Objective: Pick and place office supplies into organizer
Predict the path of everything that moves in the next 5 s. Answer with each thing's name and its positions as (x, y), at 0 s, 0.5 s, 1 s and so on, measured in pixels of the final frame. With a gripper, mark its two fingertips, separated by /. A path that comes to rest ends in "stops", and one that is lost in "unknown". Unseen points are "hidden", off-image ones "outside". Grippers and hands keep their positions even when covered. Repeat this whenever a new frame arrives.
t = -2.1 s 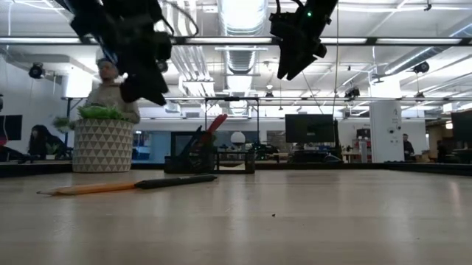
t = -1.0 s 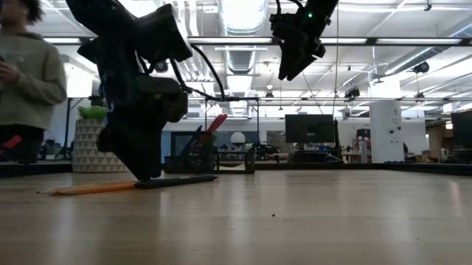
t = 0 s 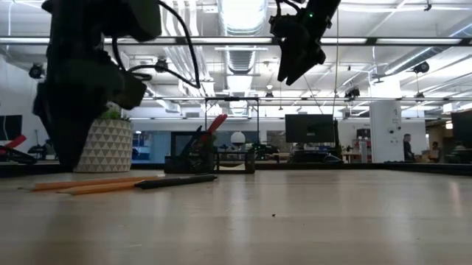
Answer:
orange pencil with eraser: (93, 183) (93, 183) (93, 183) (89, 177) (81, 181) (77, 185) (77, 185) (78, 185) (78, 185) (81, 179) (138, 187)
robot's left gripper: (68, 163)/(71, 163) (35, 154)/(35, 154) (15, 168)/(15, 168) (25, 175)/(25, 175) (21, 186)/(21, 186) (25, 149)/(25, 149) (9, 177)/(9, 177) outside (11, 168)/(11, 168) (17, 182)/(17, 182) (28, 194)/(28, 194)

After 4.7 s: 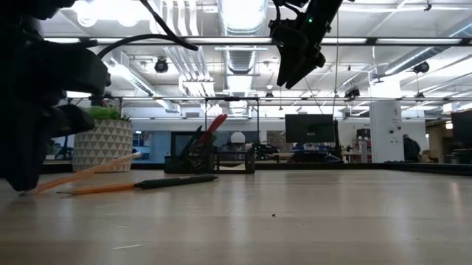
orange pencil with eraser: (83, 174) (176, 195) (122, 217) hidden hidden (41, 236) (41, 236) (41, 236) (41, 236) (58, 231) (130, 211)
robot's left gripper: (24, 184)/(24, 184) (27, 196)/(27, 196) outside outside outside (25, 139)/(25, 139) (76, 177)/(76, 177) (65, 154)/(65, 154) (79, 172)/(79, 172) (81, 184)/(81, 184) (78, 195)/(78, 195)
robot's right gripper: (278, 86)/(286, 89) (274, 74)/(282, 87) (314, 96)/(313, 110) (327, 111)/(326, 124) (313, 104)/(313, 116) (323, 108)/(322, 120) (341, 114)/(339, 127) (339, 113)/(336, 125) (334, 114)/(332, 125) (333, 113)/(330, 125) (329, 113)/(327, 124)

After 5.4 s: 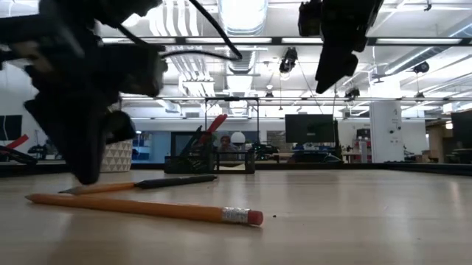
orange pencil with eraser: (144, 208) (144, 208) (144, 208) (144, 208) (144, 188) (141, 179) (135, 187) (128, 194) (119, 197) (118, 193) (112, 180)
robot's left gripper: (90, 175)/(90, 175) (19, 163)/(19, 163) (29, 167)/(29, 167) (36, 176)/(36, 176) (35, 184)/(35, 184) (20, 192)/(20, 192) (30, 194)/(30, 194) (44, 193)/(44, 193) outside outside outside
robot's right gripper: (317, 81)/(318, 93) (313, 87)/(318, 98) (301, 88)/(311, 100) (300, 89)/(310, 101) (300, 89)/(310, 101) (310, 92)/(316, 102) (331, 83)/(326, 98) (289, 87)/(281, 103) (267, 100)/(264, 108) (266, 98)/(268, 108) (263, 99)/(266, 109)

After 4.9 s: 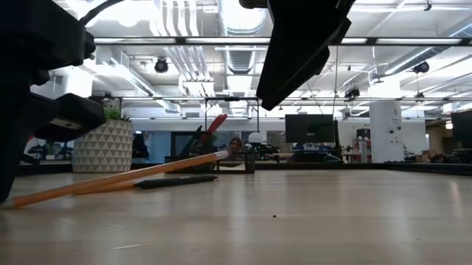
orange pencil with eraser: (112, 180) (113, 180) (114, 180) (118, 180) (124, 180) (126, 180) (127, 180) (127, 180) (134, 174) (163, 137) (221, 90)
orange pencil with eraser: (124, 186) (124, 186) (124, 186) (124, 186) (124, 186) (124, 186) (124, 186) (124, 186) (127, 185) (140, 178) (147, 176)
robot's left gripper: outside outside outside (9, 201)/(9, 201) (23, 200)/(23, 200) (24, 200)/(24, 200) (24, 200)/(24, 200) (26, 200)/(26, 200) (27, 196)/(27, 196) (51, 128)/(51, 128) (95, 86)/(95, 86)
robot's right gripper: (263, 99)/(266, 108) (256, 107)/(257, 115) (248, 132)/(240, 131) (231, 145)/(223, 143) (225, 163)/(220, 159) (226, 170)/(220, 165) (220, 163)/(216, 161) (220, 163)/(217, 162) (226, 167)/(226, 167) (233, 132)/(233, 132) (260, 80)/(260, 80)

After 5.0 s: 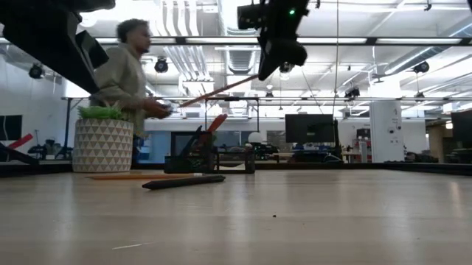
orange pencil with eraser: (221, 90) (229, 110) (220, 110) (212, 109) (212, 124) (201, 127) (194, 144) stops
robot's left gripper: (95, 86)/(95, 86) (103, 97)/(103, 97) (108, 111)/(108, 111) (119, 115)/(119, 115) (124, 115)/(124, 115) (124, 115)/(124, 115) (124, 115)/(124, 115) (116, 120)/(116, 120) (91, 137)/(91, 137) (84, 138)/(84, 138) (99, 132)/(99, 132)
robot's right gripper: (260, 80)/(260, 80) (261, 96)/(260, 96) (248, 92)/(248, 92) (237, 89)/(237, 89) (237, 106)/(236, 105) (223, 99)/(221, 97) (221, 97)/(217, 88) (211, 95)/(218, 93) (249, 116)/(262, 115) (241, 106)/(254, 107) (267, 99)/(276, 98)

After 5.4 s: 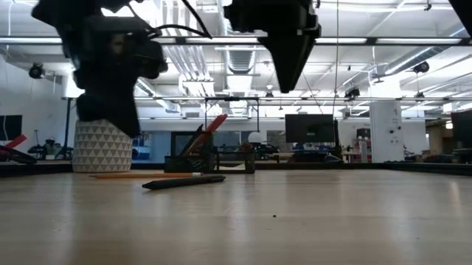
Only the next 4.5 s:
robot's left gripper: (136, 132)/(136, 132) (180, 112)/(180, 112) (223, 63)/(223, 63) (231, 40)/(231, 40) (196, 109)/(196, 109) (117, 161)/(118, 161) (86, 158)/(92, 159) (97, 167)/(97, 167) (106, 165)/(107, 165) (93, 168)/(94, 168)
robot's right gripper: (286, 93)/(290, 91) (344, 87)/(348, 84) (355, 90)/(362, 91) (376, 111)/(385, 113) (390, 121)/(399, 122) (388, 121)/(394, 123) (369, 120)/(375, 121) (352, 116)/(360, 119) stops

